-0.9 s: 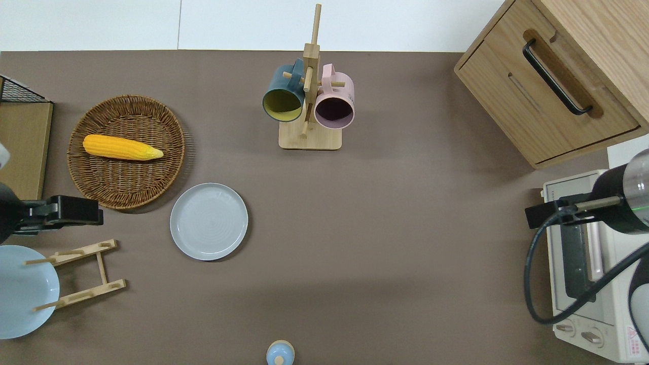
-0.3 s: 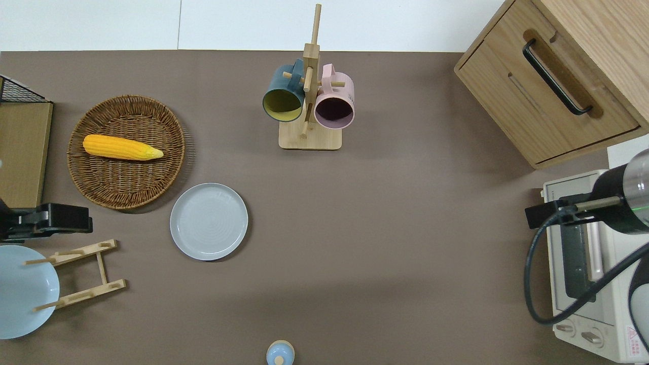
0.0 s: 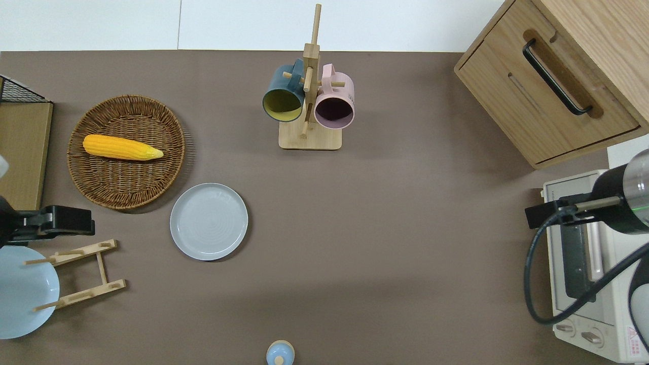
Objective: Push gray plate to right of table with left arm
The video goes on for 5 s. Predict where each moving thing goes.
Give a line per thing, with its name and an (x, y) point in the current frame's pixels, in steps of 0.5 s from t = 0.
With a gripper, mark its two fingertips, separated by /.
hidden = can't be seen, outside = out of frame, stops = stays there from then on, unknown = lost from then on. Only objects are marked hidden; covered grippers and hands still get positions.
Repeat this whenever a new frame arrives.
gray plate: (209, 221) (209, 221) (209, 221) (209, 221) (209, 221) (213, 224) (232, 228) (268, 233) (315, 238) (350, 242) (361, 245)
robot's left gripper: (91, 228)/(29, 239) (89, 223)/(32, 235) (129, 224)/(82, 234) (160, 236)/(121, 244) (187, 234)/(155, 242) (181, 237)/(177, 238) (192, 236)/(191, 236) (236, 245)/(235, 245) (291, 251)/(290, 251) (321, 253)/(320, 254) (344, 257)/(343, 258)

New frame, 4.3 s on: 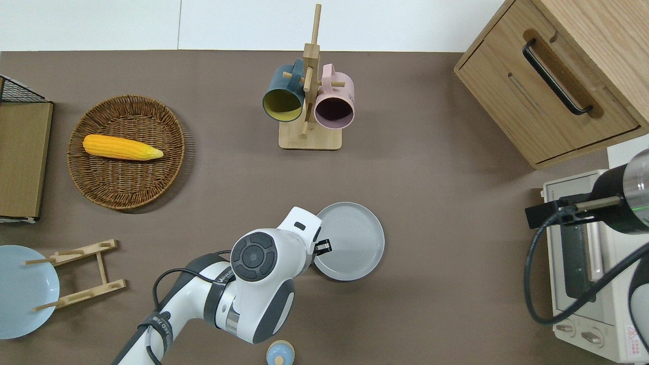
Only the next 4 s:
gray plate: (346, 241) (358, 244) (369, 246) (380, 248) stops
robot's left gripper: (314, 252)/(313, 252) (338, 257)/(337, 257) (351, 257)/(341, 260) (357, 250)/(323, 259) (311, 228)/(275, 234) (235, 209)/(195, 214) (169, 206)/(122, 211) (126, 207)/(70, 215) (110, 206)/(53, 216)

